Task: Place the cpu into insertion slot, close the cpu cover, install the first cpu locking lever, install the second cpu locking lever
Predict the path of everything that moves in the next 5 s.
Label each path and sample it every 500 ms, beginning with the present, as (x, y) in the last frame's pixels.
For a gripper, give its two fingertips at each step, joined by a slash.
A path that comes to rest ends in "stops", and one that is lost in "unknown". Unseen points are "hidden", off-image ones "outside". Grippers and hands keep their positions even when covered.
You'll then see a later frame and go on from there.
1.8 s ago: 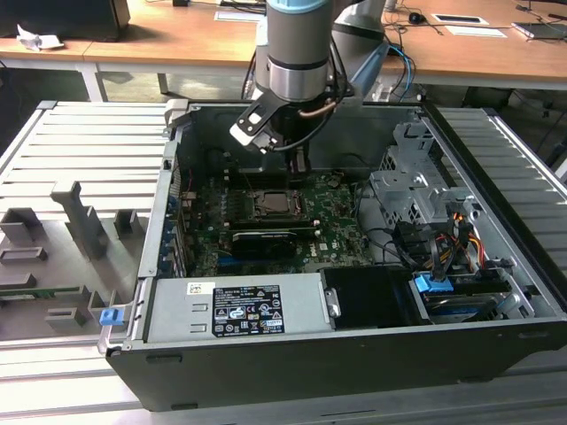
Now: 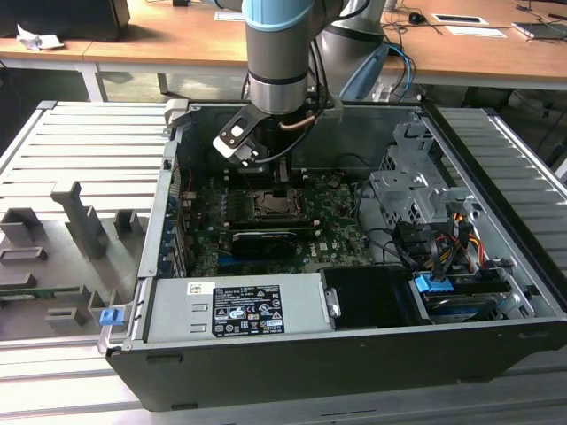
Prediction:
gripper: (279, 199)/(279, 198) (278, 198)/(278, 198) (278, 198)/(278, 197) (278, 195)/(278, 195) (279, 193)/(279, 192) (279, 189)/(279, 189) (279, 186)/(279, 185) (280, 179)/(280, 179) (279, 176)/(279, 176) stops

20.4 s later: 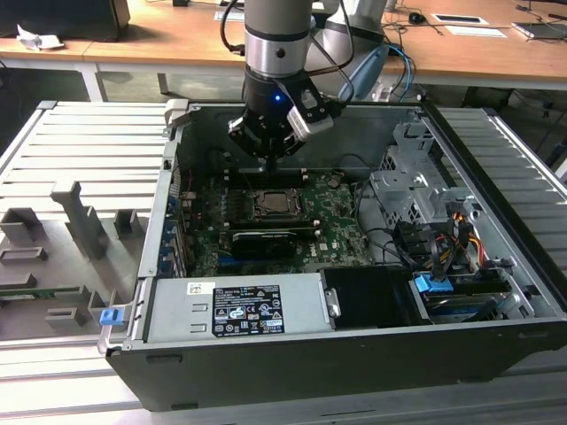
gripper: (269, 177)/(269, 177) (268, 177)/(267, 177) (262, 178)/(261, 178) (259, 178)/(259, 178) (254, 178)/(254, 178) (245, 179)/(244, 179) (234, 182)/(234, 182) (233, 182)/(233, 182) (231, 176)/(231, 176) (231, 174)/(231, 174) (236, 173)/(236, 173)

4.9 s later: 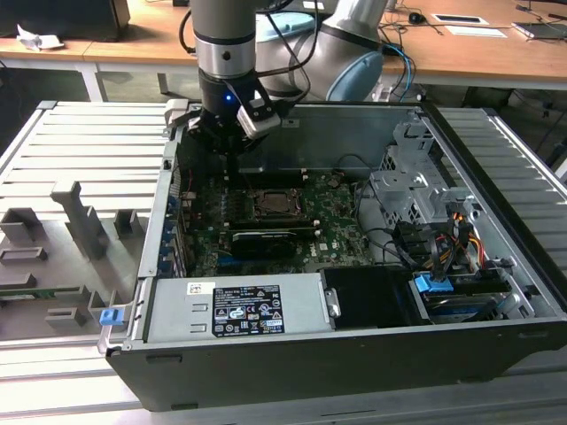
metal CPU locking lever: (245, 179) (252, 176) (261, 178) (272, 182) stops
gripper: (234, 173)/(233, 173) (246, 173)/(246, 173) (264, 174)/(264, 174) (268, 172)/(268, 172) (269, 174)/(269, 174) (269, 175)/(269, 175) (269, 175)/(269, 175) (270, 176)/(270, 176) (271, 176)/(270, 176) (273, 177)/(272, 177) (276, 179)/(275, 179)

